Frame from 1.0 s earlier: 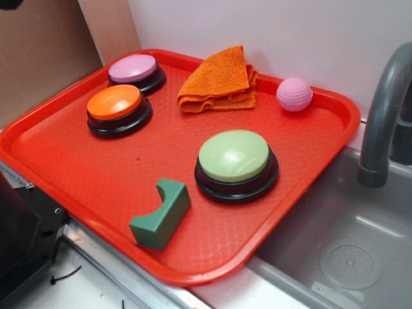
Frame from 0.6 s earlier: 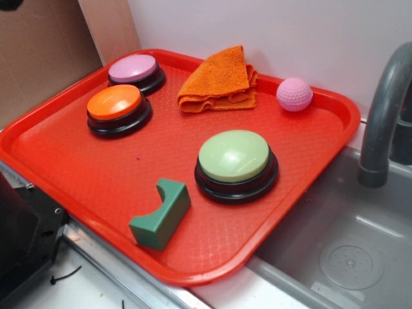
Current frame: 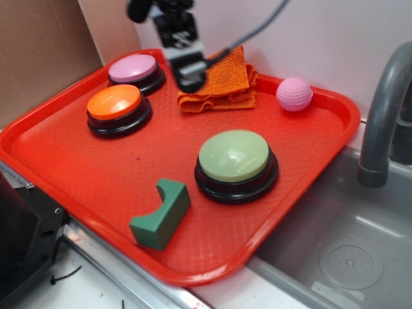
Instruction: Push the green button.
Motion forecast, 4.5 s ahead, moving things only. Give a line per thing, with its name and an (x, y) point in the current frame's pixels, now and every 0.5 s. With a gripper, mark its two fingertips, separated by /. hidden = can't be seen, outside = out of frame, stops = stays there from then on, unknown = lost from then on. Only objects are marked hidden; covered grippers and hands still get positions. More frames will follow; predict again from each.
robot's right gripper: (169, 52)/(185, 85) (217, 111)/(226, 142) (217, 127)/(213, 162) (217, 127)/(213, 163) (253, 145)/(242, 184) (240, 121)/(231, 161) (217, 80)/(212, 119) (198, 66)/(194, 104) (181, 53)/(182, 90) (155, 37)/(161, 74)

